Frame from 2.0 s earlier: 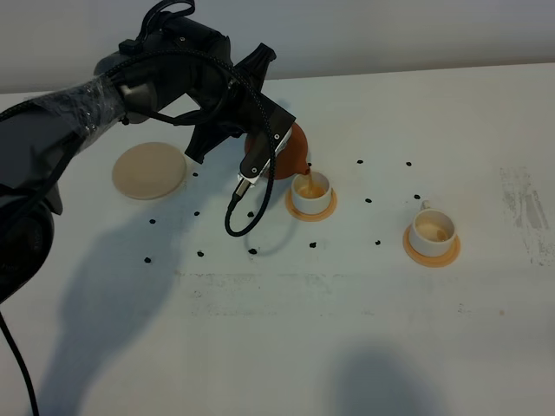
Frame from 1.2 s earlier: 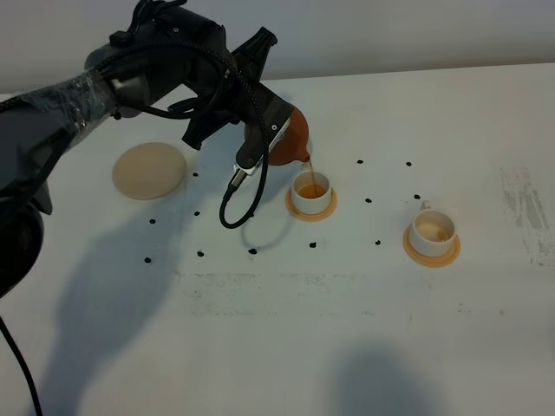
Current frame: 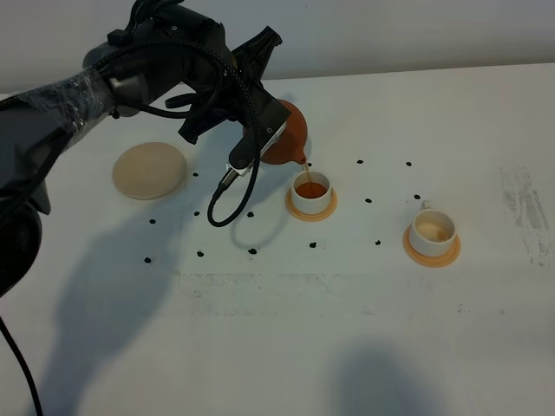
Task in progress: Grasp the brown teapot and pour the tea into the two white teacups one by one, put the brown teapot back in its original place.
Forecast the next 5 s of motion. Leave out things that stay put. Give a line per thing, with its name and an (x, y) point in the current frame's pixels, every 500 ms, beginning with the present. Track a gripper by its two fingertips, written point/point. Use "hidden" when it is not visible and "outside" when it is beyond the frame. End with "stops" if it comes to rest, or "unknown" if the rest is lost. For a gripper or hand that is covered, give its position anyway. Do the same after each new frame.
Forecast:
brown teapot: (276, 133) (278, 134) (278, 133) (280, 132) (281, 132) (282, 132) (283, 134) (285, 139) (277, 140) (255, 137) (239, 159)
black robot gripper: (244, 115)/(251, 107) (248, 114)/(255, 106) (249, 112)/(256, 104) (250, 111)/(257, 103) (251, 111)/(258, 103) (252, 110)/(259, 102) (252, 113)/(259, 105) (251, 124)/(258, 115) (240, 127)/(245, 118) (212, 135)/(214, 125) (197, 165)/(197, 154)

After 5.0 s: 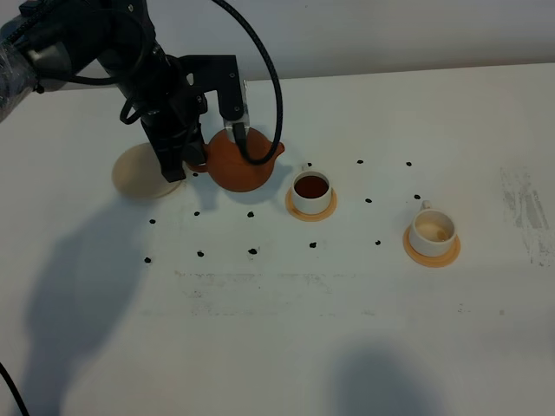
brown teapot: (239, 159) (245, 165) (249, 174) (250, 169) (263, 138) (321, 115) (359, 129) (391, 152) (396, 156) (401, 167) (404, 172)
black robot gripper: (197, 165)/(197, 154) (207, 177)/(204, 168) (215, 188)/(212, 178) (217, 184)/(213, 175) (227, 153)/(224, 143) (281, 126)/(279, 116) (317, 134)/(316, 124) (347, 151)/(349, 141) (353, 148)/(358, 138) (362, 152)/(368, 143) (368, 152)/(375, 143)

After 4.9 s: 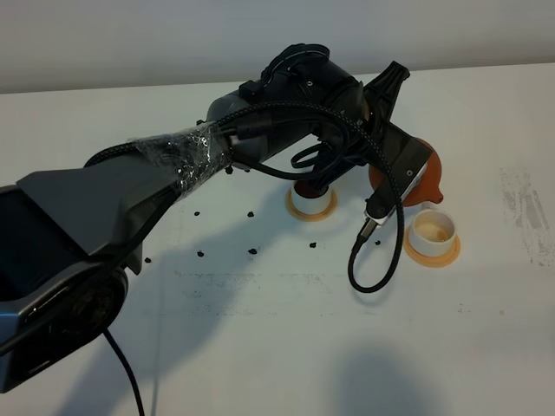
brown teapot: (405, 172) (402, 172) (400, 172) (404, 172) (411, 167) (415, 164) (415, 163) (421, 159) (426, 159) stops
black robot gripper: (368, 153)/(375, 143) (367, 150)/(375, 141) (368, 146)/(376, 138) (375, 144)/(384, 137) (384, 138)/(393, 131) (390, 133)/(399, 126) (392, 131)/(401, 125) (397, 127)/(408, 121) (404, 127)/(414, 120) (407, 125)/(417, 120) (409, 125)/(419, 119)

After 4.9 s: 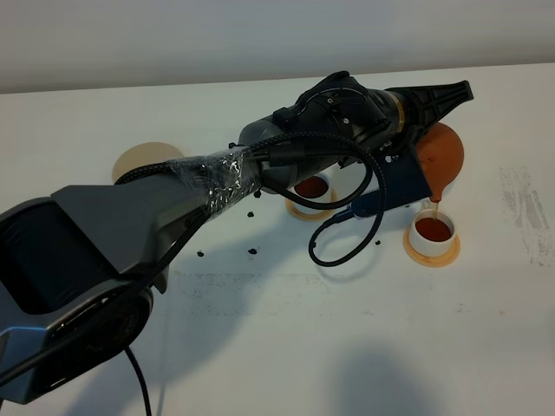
brown teapot: (429, 157) (429, 157) (429, 157) (430, 157) (431, 157) (419, 158) (406, 159) (389, 177) (370, 201) (359, 217) (364, 221)
black robot gripper: (408, 125)/(419, 120) (409, 124)/(420, 119) (410, 124)/(421, 119) (412, 123)/(422, 119) (413, 123)/(423, 119) (391, 133)/(399, 126) (369, 142)/(375, 133) (349, 168)/(353, 157) (330, 197)/(332, 186) (320, 219)/(320, 207) (324, 224)/(324, 213)

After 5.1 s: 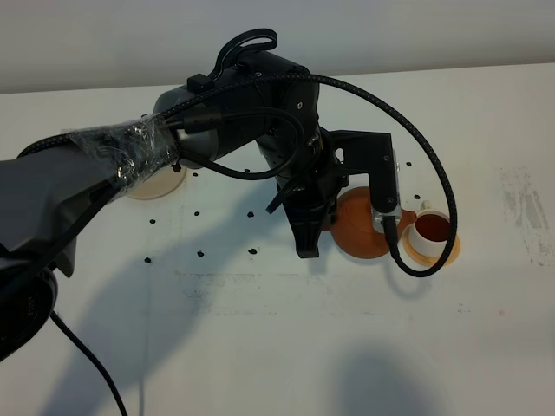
brown teapot: (365, 222) (365, 229) (367, 239) (367, 246) (358, 218) (291, 187) (210, 161) (144, 140) (120, 147) (129, 157) (132, 152)
black robot gripper: (325, 225)/(325, 214) (325, 234)/(325, 223) (327, 244)/(327, 233) (327, 251)/(327, 240) (318, 225)/(317, 214) (255, 199)/(252, 189) (178, 180)/(173, 171) (117, 171)/(109, 166) (98, 177)/(88, 173) (112, 186)/(102, 182) (118, 183)/(108, 180)

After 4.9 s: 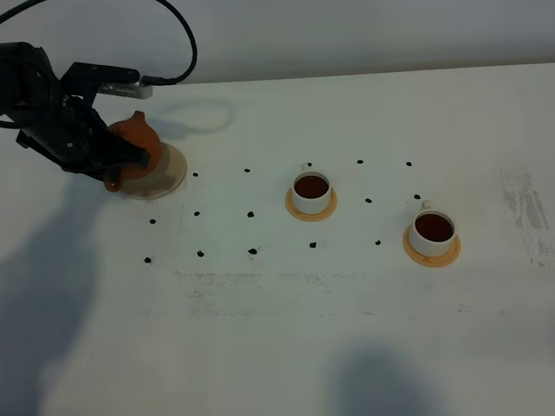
brown teapot: (131, 150) (138, 162) stops
black robot gripper: (116, 181)/(107, 179) (125, 190)/(116, 188) (129, 190)/(120, 187) (133, 190)/(112, 188) (120, 182)/(93, 178) (96, 163)/(69, 160) (43, 152)/(15, 155) outside outside outside outside

